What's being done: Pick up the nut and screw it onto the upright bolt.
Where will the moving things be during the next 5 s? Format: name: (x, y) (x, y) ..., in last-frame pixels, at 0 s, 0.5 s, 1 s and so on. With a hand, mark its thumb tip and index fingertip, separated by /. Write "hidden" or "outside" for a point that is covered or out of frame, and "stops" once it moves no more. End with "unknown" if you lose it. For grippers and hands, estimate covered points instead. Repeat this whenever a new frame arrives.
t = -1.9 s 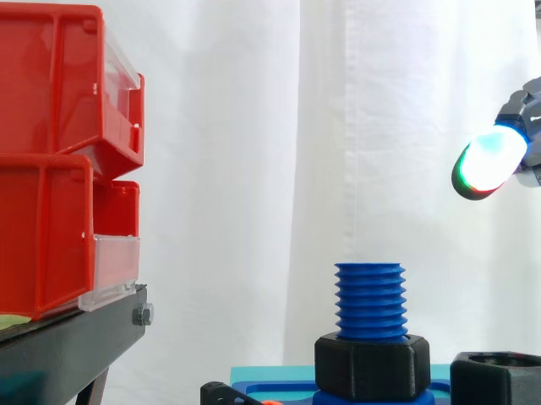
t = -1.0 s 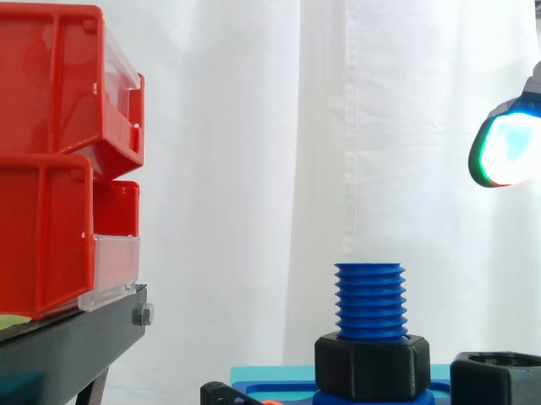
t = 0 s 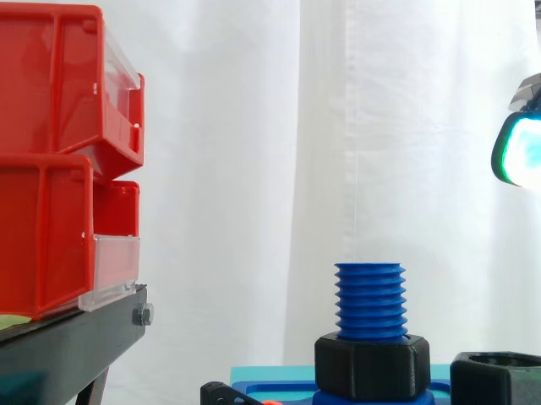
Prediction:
five-fingered robot hand: (539, 186)/(529, 188) (539, 241)/(511, 241) (539, 286)/(485, 286) (539, 304)/(459, 306) (539, 304)/(455, 305) (539, 308)/(453, 308) (539, 332)/(462, 332) (539, 360)/(463, 364) (539, 366)/(466, 371) (539, 375)/(480, 377) (539, 378)/(484, 383)

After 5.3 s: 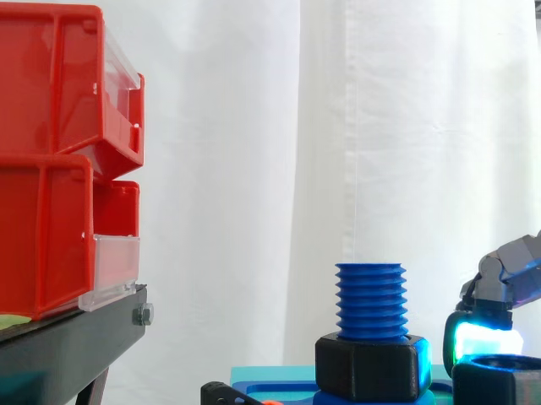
black hex nut: (509, 387) (496, 293) (484, 199) (414, 102) (369, 121) (366, 185) (374, 218) (373, 227) (369, 239) (365, 248) (366, 249)
five-fingered robot hand: (539, 380)/(486, 386) (535, 278)/(467, 302) (529, 176)/(448, 218) (461, 73)/(381, 139) (416, 95)/(342, 154) (412, 161)/(339, 206) (420, 193)/(346, 233) (419, 204)/(345, 242) (416, 221)/(342, 255) (415, 234)/(340, 266) (416, 237)/(340, 269)

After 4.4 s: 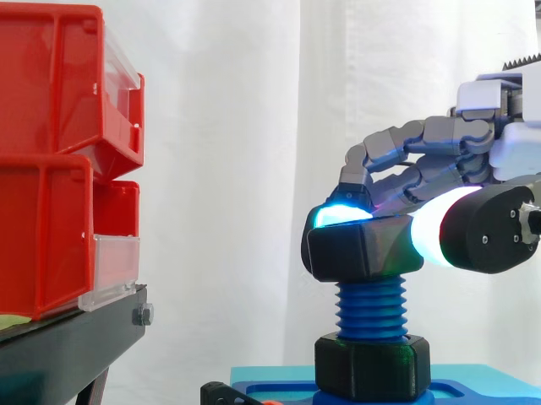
black hex nut: (365, 248) (366, 249) (366, 250) (365, 251) (365, 253) (366, 254) (367, 253) (367, 253) (368, 255) (371, 258) (374, 261)
five-fingered robot hand: (414, 234)/(340, 266) (416, 236)/(340, 269) (418, 239)/(340, 272) (419, 249)/(337, 290) (420, 260)/(330, 309) (422, 256)/(314, 304) (419, 200)/(287, 279) (404, 105)/(274, 238) (398, 72)/(276, 223) (399, 99)/(287, 240) (401, 126)/(299, 256)

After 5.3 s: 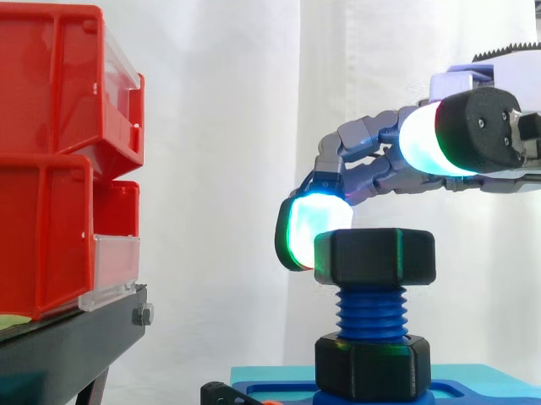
five-fingered robot hand: (402, 138)/(314, 264) (398, 112)/(293, 233) (395, 85)/(271, 203) (403, 45)/(263, 187) (407, 59)/(276, 209) (407, 105)/(284, 250) (399, 138)/(285, 278) (392, 143)/(283, 269) (385, 134)/(278, 243) (387, 97)/(258, 210) (388, 96)/(246, 222)

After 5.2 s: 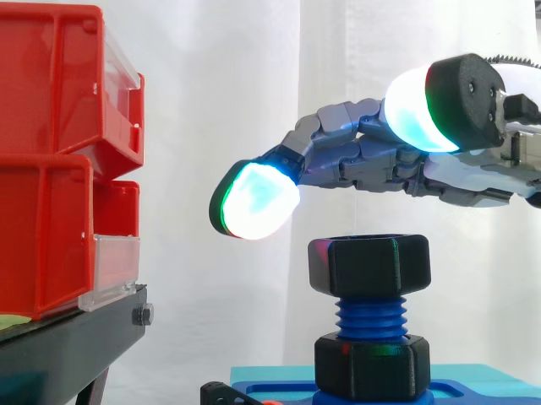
black hex nut: (369, 266) (370, 266) (373, 272) (375, 278) stops
five-fingered robot hand: (387, 105)/(244, 235) (398, 134)/(262, 272) (400, 154)/(283, 285) (393, 162)/(314, 283) (384, 130)/(289, 240) (375, 96)/(242, 219) (384, 136)/(266, 278) (387, 166)/(291, 296) (381, 185)/(310, 298) (375, 195)/(325, 301) (370, 187)/(317, 287)

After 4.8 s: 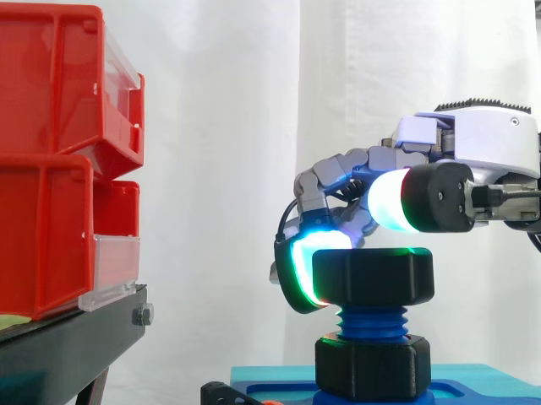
five-fingered robot hand: (370, 199)/(331, 301) (369, 170)/(296, 267) (368, 141)/(261, 232) (370, 109)/(232, 219) (384, 133)/(239, 260) (410, 170)/(251, 290) (416, 184)/(268, 295) (418, 204)/(286, 299) (414, 200)/(302, 294) (406, 205)/(334, 297) (402, 205)/(333, 292)

